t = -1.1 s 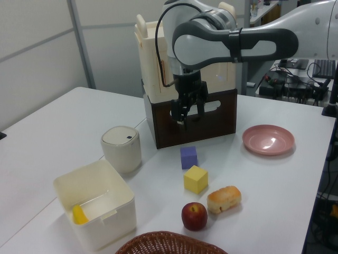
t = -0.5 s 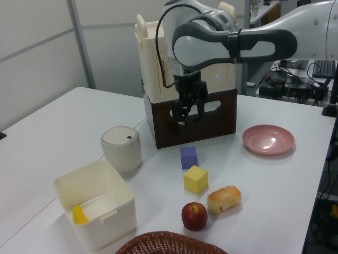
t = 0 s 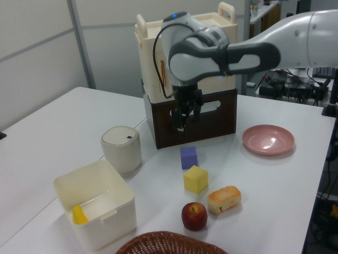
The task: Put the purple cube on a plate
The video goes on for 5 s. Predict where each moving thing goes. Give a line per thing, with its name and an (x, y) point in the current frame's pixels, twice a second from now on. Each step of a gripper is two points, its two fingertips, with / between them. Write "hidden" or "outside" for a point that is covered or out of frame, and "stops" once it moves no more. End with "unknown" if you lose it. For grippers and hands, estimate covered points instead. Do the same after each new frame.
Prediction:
purple cube: (189, 158) (189, 158) (189, 158) (189, 158) (190, 158) (195, 144) (212, 124) (238, 116) (260, 120) (270, 125) (269, 132)
gripper: (197, 121)/(184, 135) (194, 134)/(186, 149) (188, 142)/(183, 158) (188, 147)/(184, 163) (189, 154)/(185, 165) (194, 140)/(189, 150) (212, 120)/(206, 129) (240, 111)/(235, 119) (260, 116)/(255, 125) (270, 124)/(264, 133) (261, 115)/(252, 128)

